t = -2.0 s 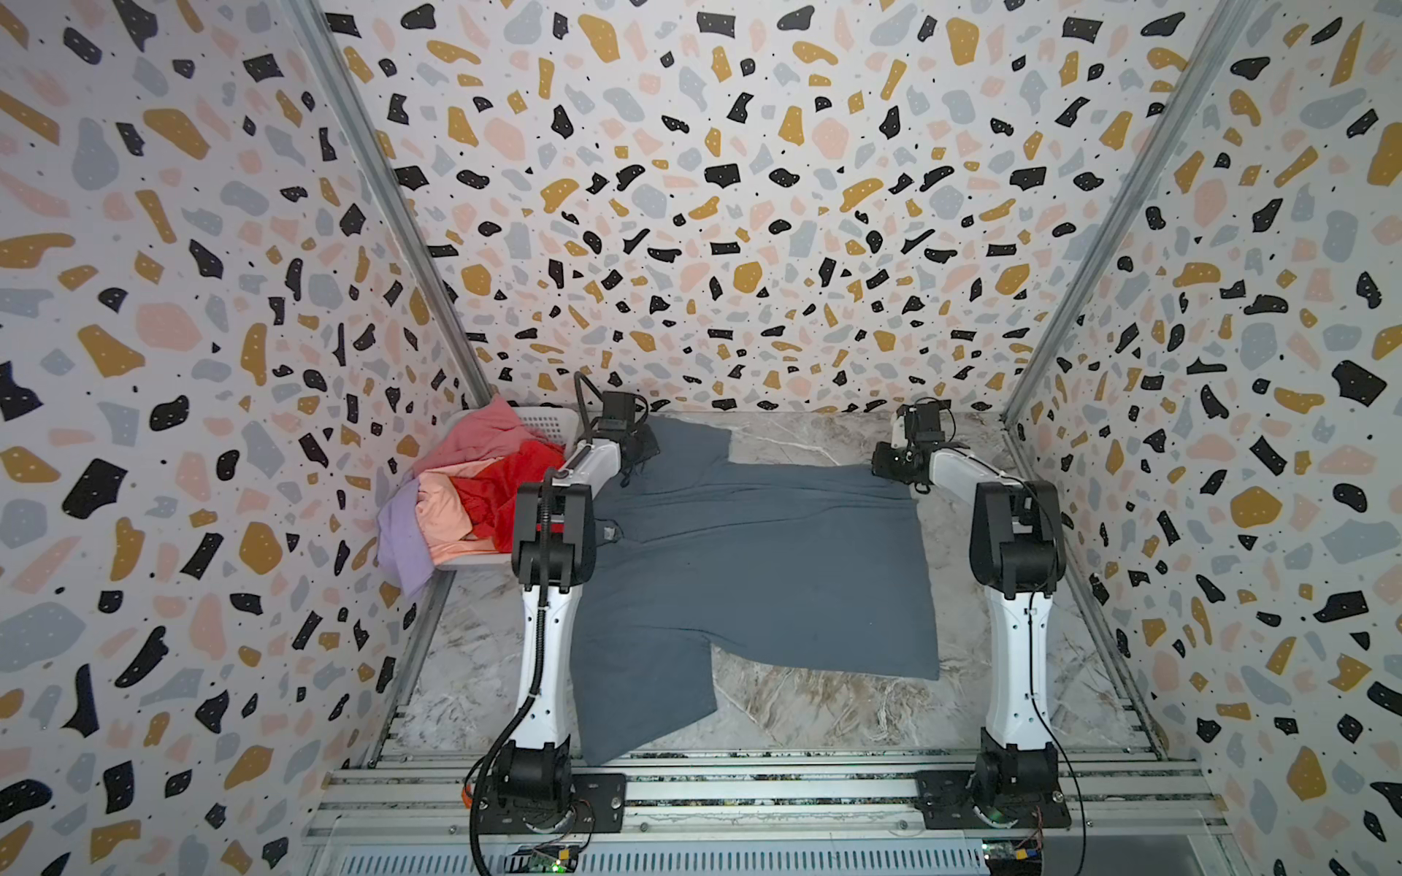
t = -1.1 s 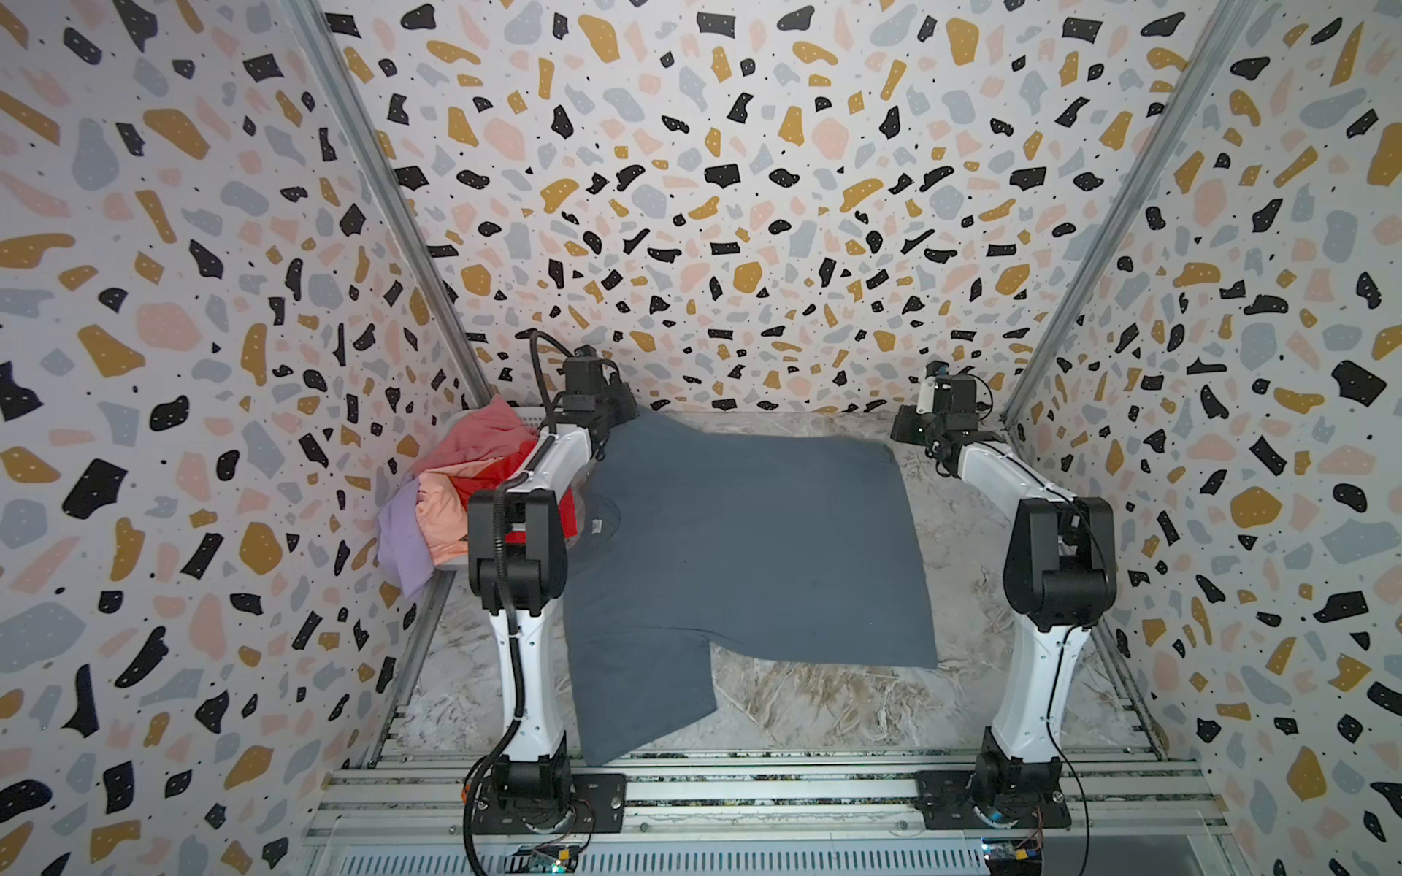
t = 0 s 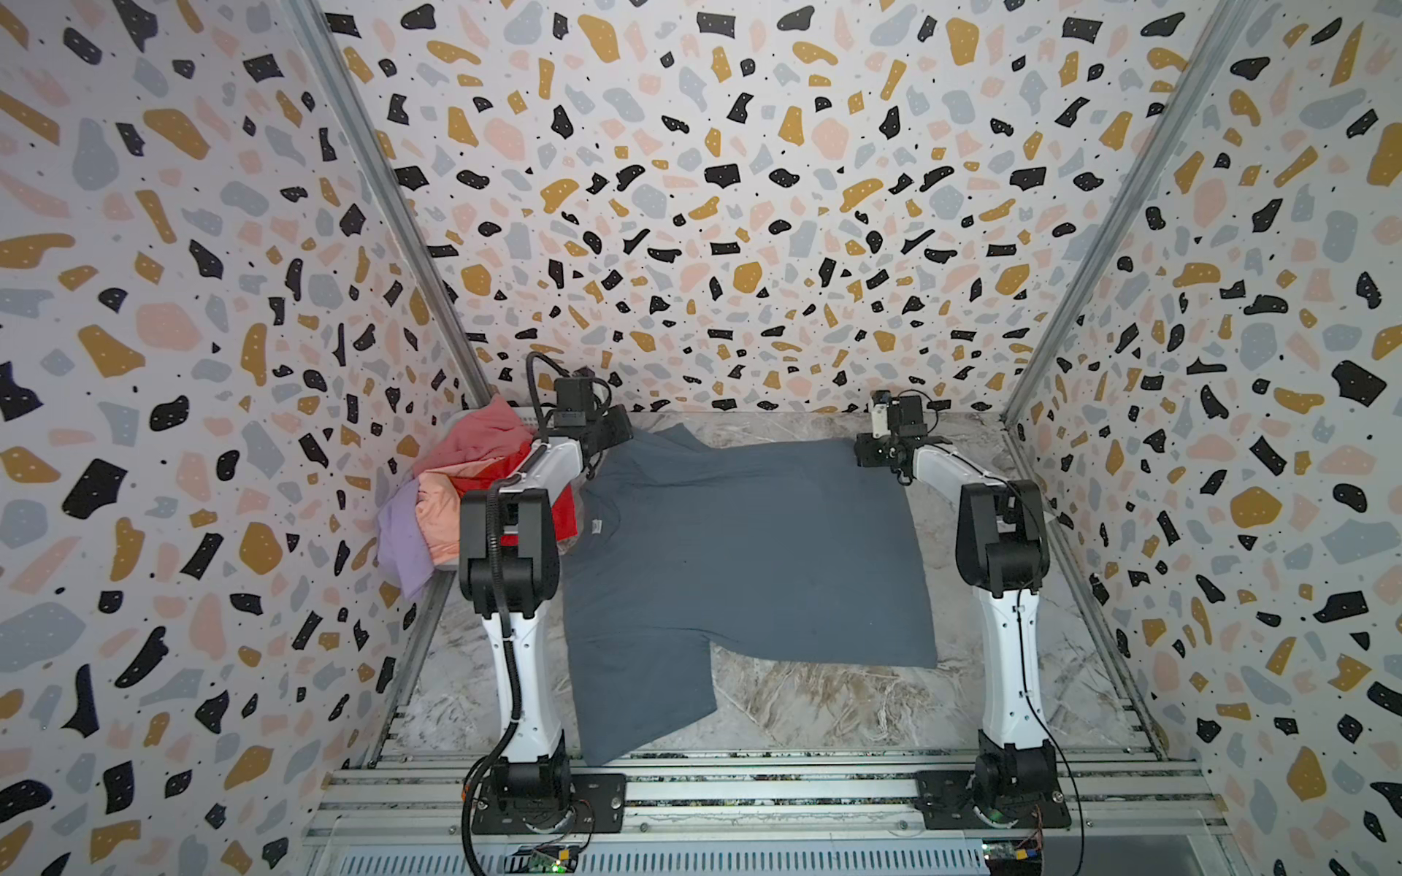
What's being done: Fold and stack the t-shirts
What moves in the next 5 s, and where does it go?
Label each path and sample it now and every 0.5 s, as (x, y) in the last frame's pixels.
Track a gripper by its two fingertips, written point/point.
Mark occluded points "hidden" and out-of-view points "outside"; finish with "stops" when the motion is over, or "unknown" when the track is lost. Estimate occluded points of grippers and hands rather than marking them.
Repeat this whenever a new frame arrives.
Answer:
robot's left gripper: (627, 420)/(627, 420) (626, 419)/(627, 419) (627, 417)/(627, 417) (626, 417)/(626, 417) (627, 418)/(627, 418) (626, 420)/(626, 420) (626, 421)/(626, 421) (627, 420)/(627, 420) (624, 415)/(624, 415) (615, 422)/(615, 422) (594, 464)/(601, 462)
robot's right gripper: (855, 447)/(875, 446) (854, 448)/(874, 446) (862, 454)/(864, 454) (865, 446)/(870, 445) (860, 459)/(874, 458) (862, 455)/(876, 457) (871, 452)/(878, 454) (874, 450)/(874, 450) (893, 422)/(893, 422) (899, 460)/(899, 460) (907, 492)/(911, 492)

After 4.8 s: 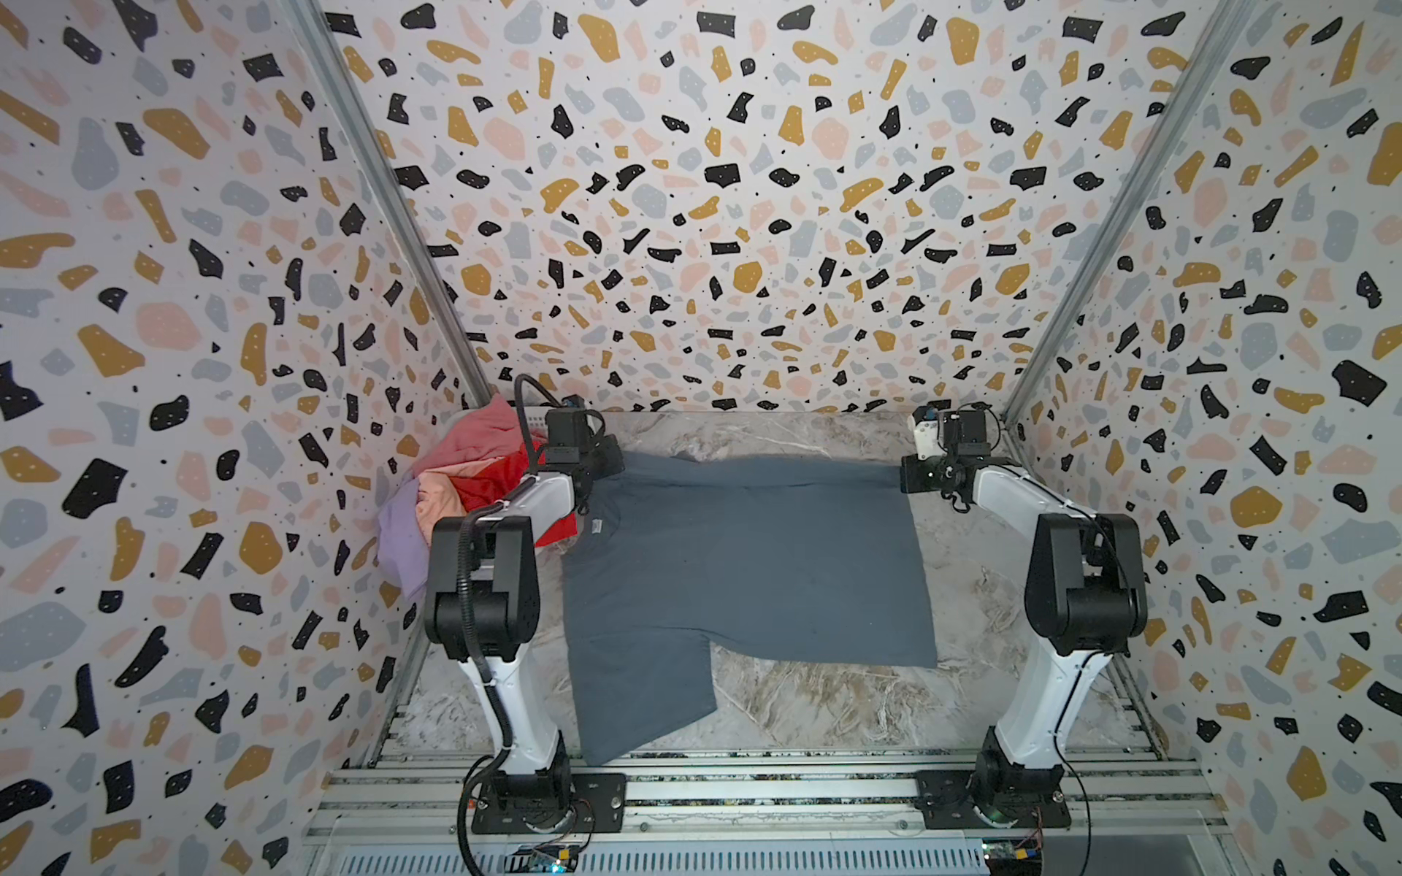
grey-blue t-shirt: (732, 578) (729, 587) (729, 587) (744, 581) (767, 572) stops
robot's left gripper: (609, 448)/(609, 448) (571, 456)/(593, 448) (631, 486)/(652, 481) (638, 508)/(656, 503) (648, 462)/(668, 457) (620, 471)/(635, 467) stops
robot's right gripper: (902, 470)/(902, 470) (911, 486)/(934, 486) (843, 499)/(863, 498) (846, 498)/(865, 500) (873, 478)/(891, 482) (870, 462)/(887, 466) (869, 465)/(887, 469) (869, 466)/(887, 469) (869, 467)/(887, 471) stops

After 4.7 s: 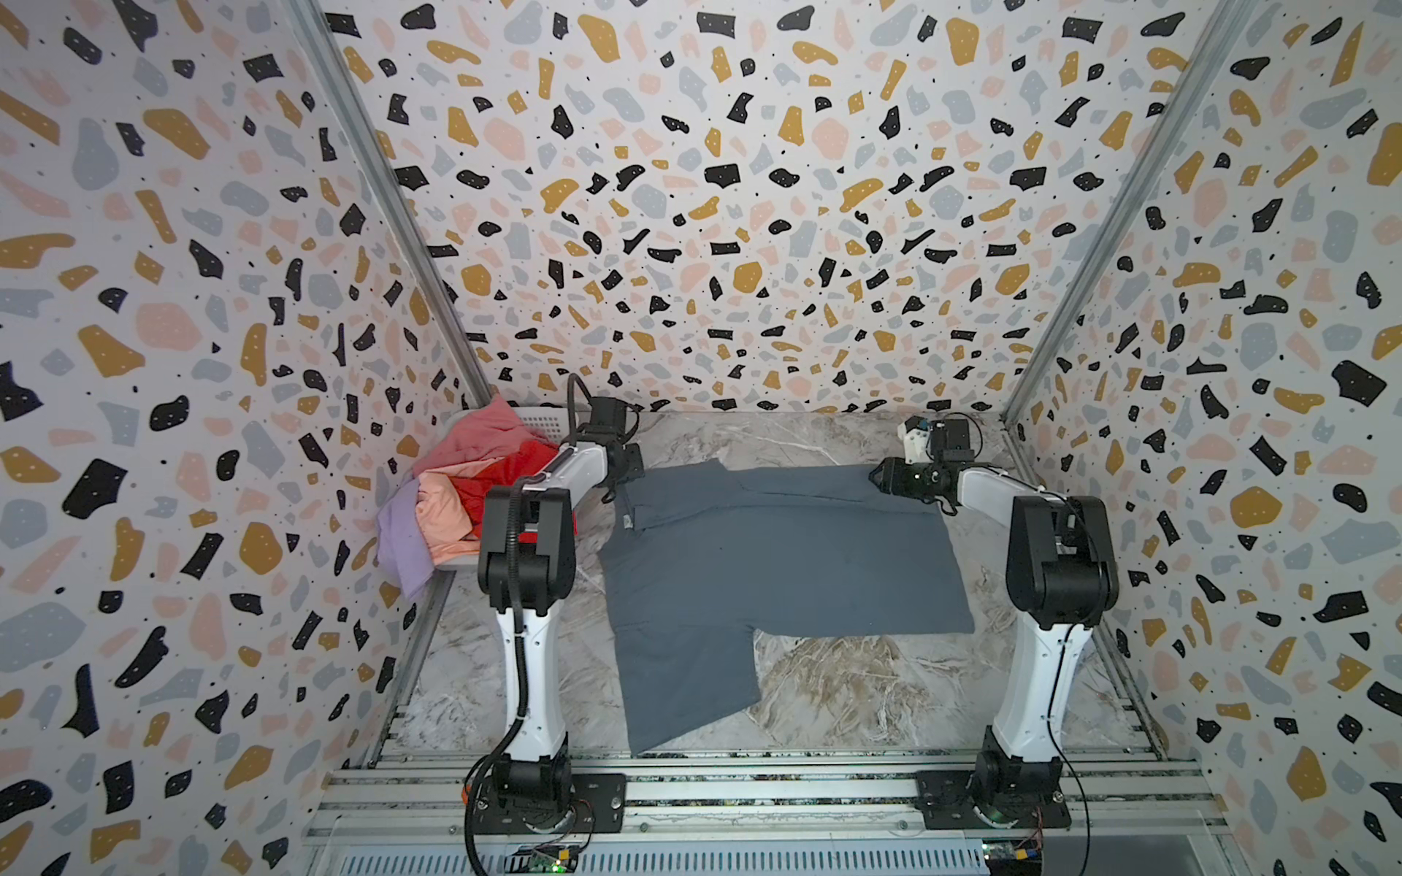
robot's left gripper: (623, 468)/(627, 468) (625, 475)/(629, 474) (628, 471)/(628, 471) (633, 467)/(633, 467) (638, 473)/(638, 473) (646, 490)/(646, 490) (642, 537)/(643, 537) (667, 506)/(682, 505) (699, 483)/(723, 479) (714, 498)/(715, 498) (726, 506)/(727, 506)
robot's right gripper: (870, 475)/(888, 479) (871, 477)/(889, 481) (872, 476)/(890, 480) (872, 476)/(889, 480) (872, 481)/(890, 485) (878, 487)/(896, 491) (881, 499)/(899, 503) stops

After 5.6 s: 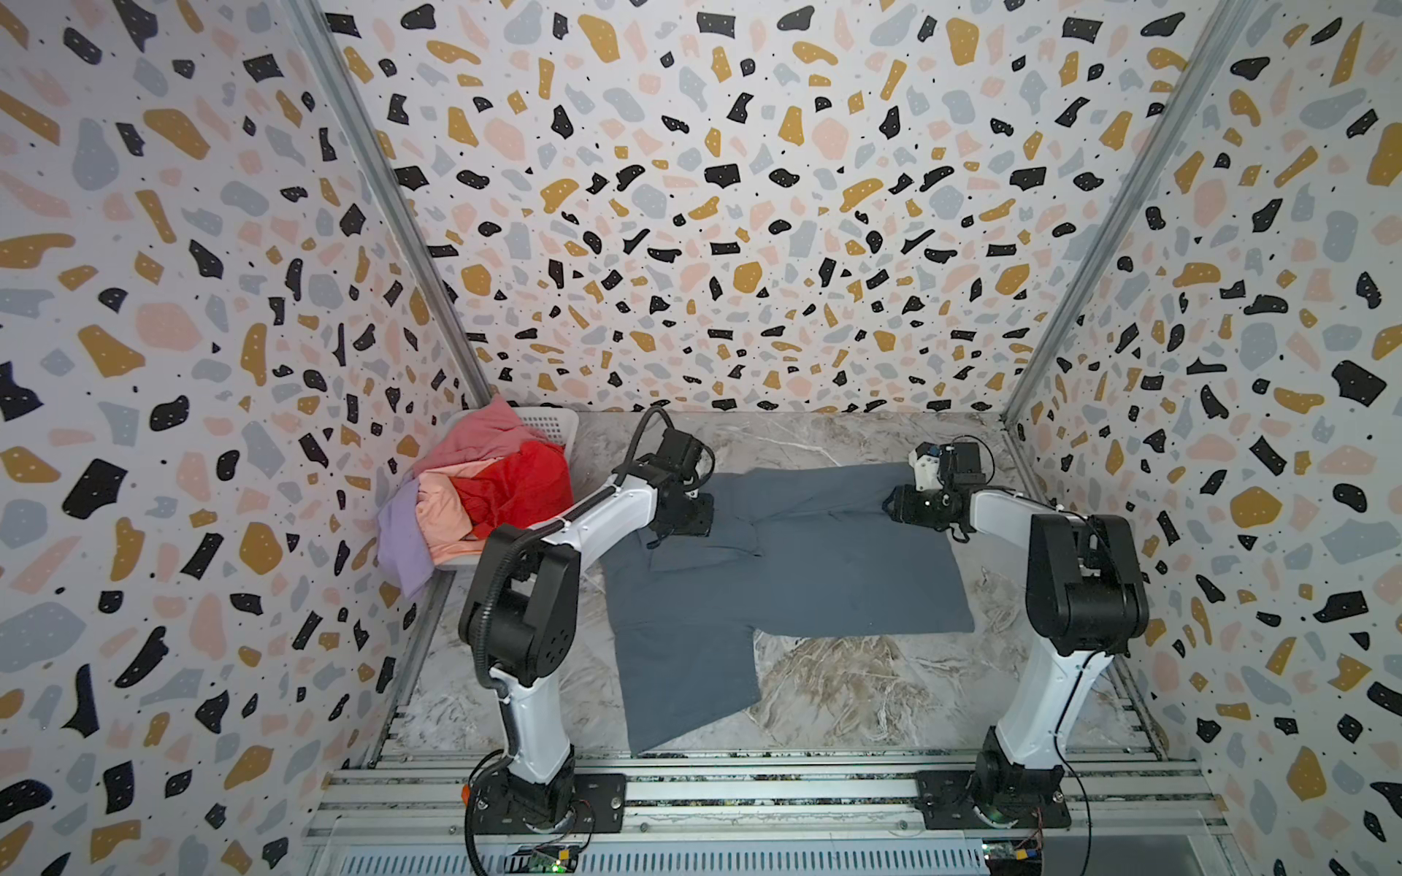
grey-blue t-shirt: (767, 574) (767, 574) (770, 575) (773, 576) (773, 576) (773, 576) (769, 565) (762, 523) stops
robot's left gripper: (693, 524)/(713, 525) (684, 525)/(704, 524) (720, 544)/(740, 547) (717, 573)/(737, 578) (723, 567)/(744, 571) (666, 505)/(688, 501) (657, 481)/(677, 473) (650, 439)/(667, 428) (639, 428)/(658, 417) (634, 533)/(663, 523) (624, 647)/(652, 639)
robot's right gripper: (882, 504)/(901, 508) (877, 475)/(895, 480) (882, 491)/(900, 497) (886, 493)/(905, 499) (887, 492)/(906, 498) (883, 492)/(901, 499) (882, 474)/(898, 483) (880, 442)/(894, 452) (889, 450)/(906, 460) (920, 495)/(949, 511) (942, 571)/(971, 593)

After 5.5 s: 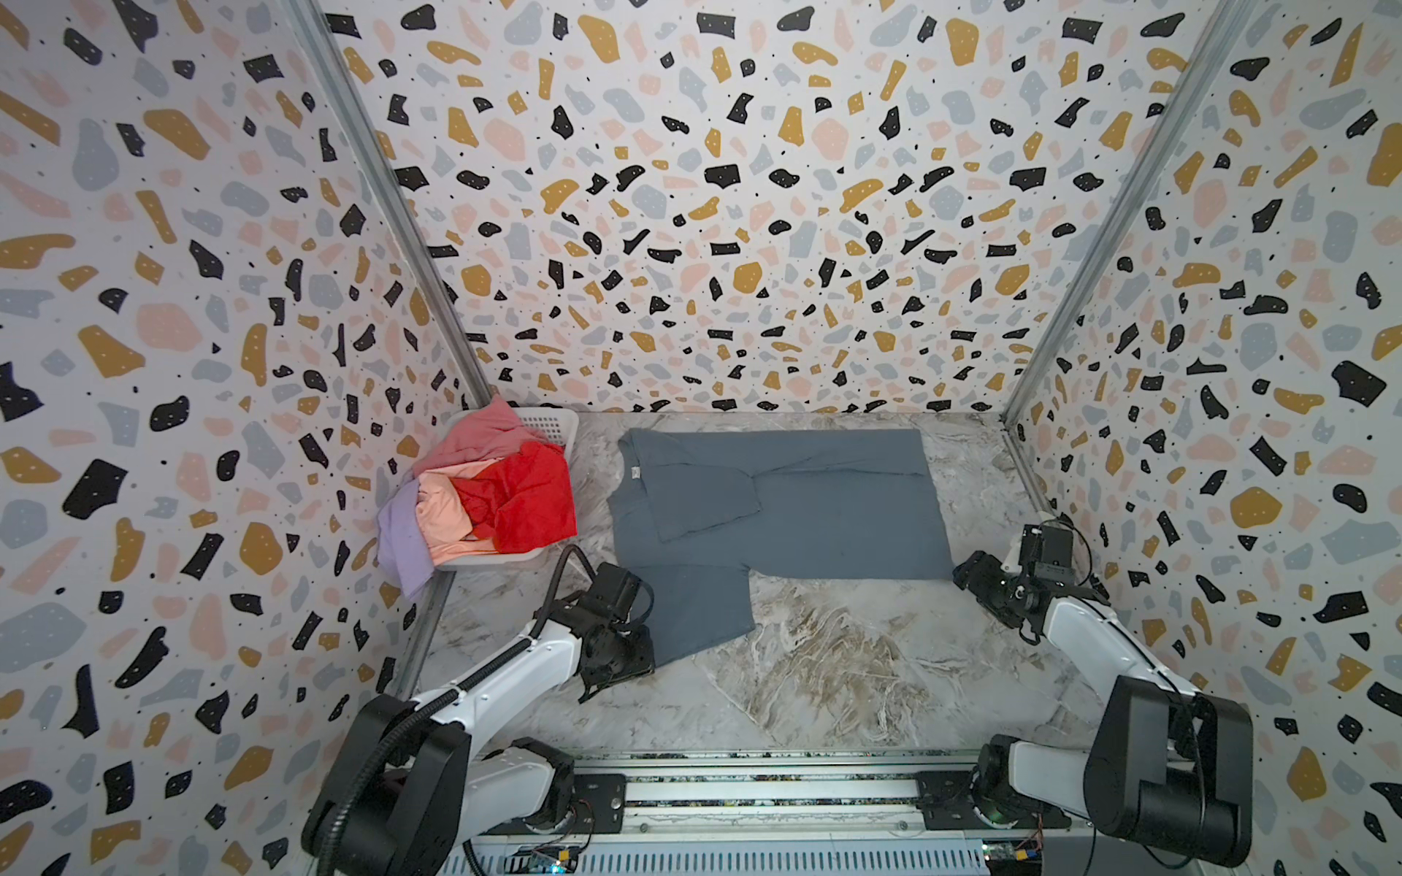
grey-blue t-shirt: (762, 523) (762, 523) (762, 522) (768, 520) (780, 517) (779, 492) (775, 491) (775, 491) (776, 493) (779, 506) (782, 519)
robot's left gripper: (634, 669)/(657, 661) (657, 655)/(658, 655) (655, 648)/(655, 648) (648, 627)/(648, 627) (670, 542)/(670, 542) (650, 456)/(650, 456) (655, 431)/(655, 431) (622, 432)/(647, 422) (653, 473)/(678, 462) (667, 498)/(689, 484) (678, 461)/(699, 449)
robot's right gripper: (957, 570)/(985, 595) (952, 579)/(978, 604) (938, 563)/(952, 578) (943, 576)/(943, 576) (948, 561)/(948, 561) (934, 488)/(935, 488) (925, 490)/(925, 491) (929, 483)/(945, 505) (886, 449)/(907, 464) (863, 457)/(883, 470) (862, 516)/(882, 532)

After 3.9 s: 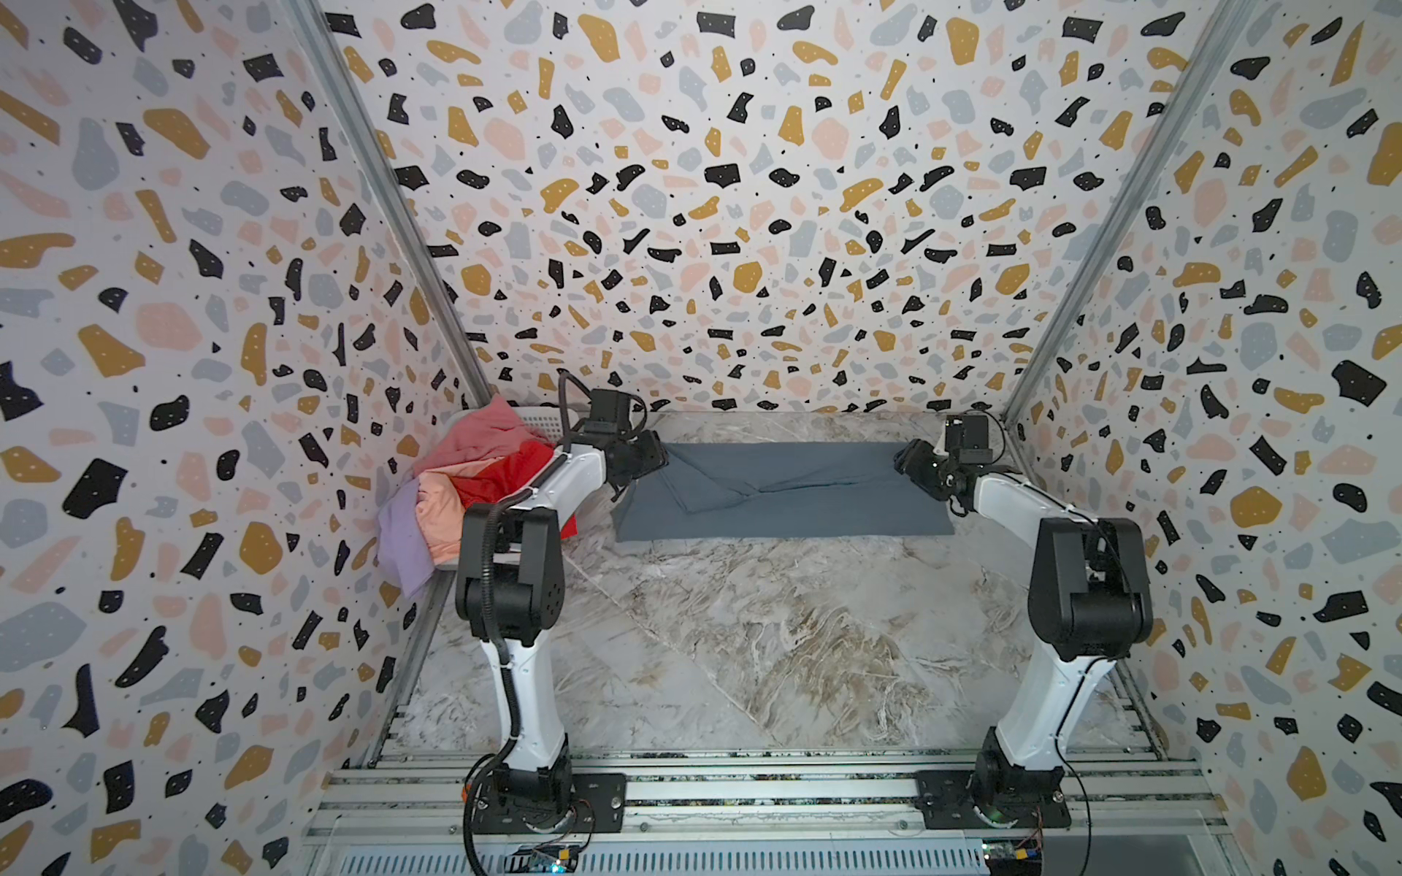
grey-blue t-shirt: (775, 491) (778, 504) (781, 517) (784, 530) (789, 532) (785, 545) (790, 572) stops
robot's left gripper: (644, 464)/(669, 453) (666, 497)/(689, 484) (676, 466)/(697, 454) (669, 453)/(691, 441) (673, 469)/(698, 458) (693, 458)/(715, 446) (756, 463)/(778, 455) (759, 454)/(780, 446) (753, 453)/(773, 443) (724, 526)/(749, 521) (700, 688)/(727, 686)
robot's right gripper: (898, 456)/(919, 473) (863, 455)/(882, 468) (867, 502)/(887, 518) (838, 558)/(860, 572) (839, 520)/(863, 531) (818, 567)/(841, 572) (787, 624)/(812, 625) (779, 637)/(806, 640) (788, 607)/(817, 609) (825, 596)/(853, 603) (845, 684)/(876, 690)

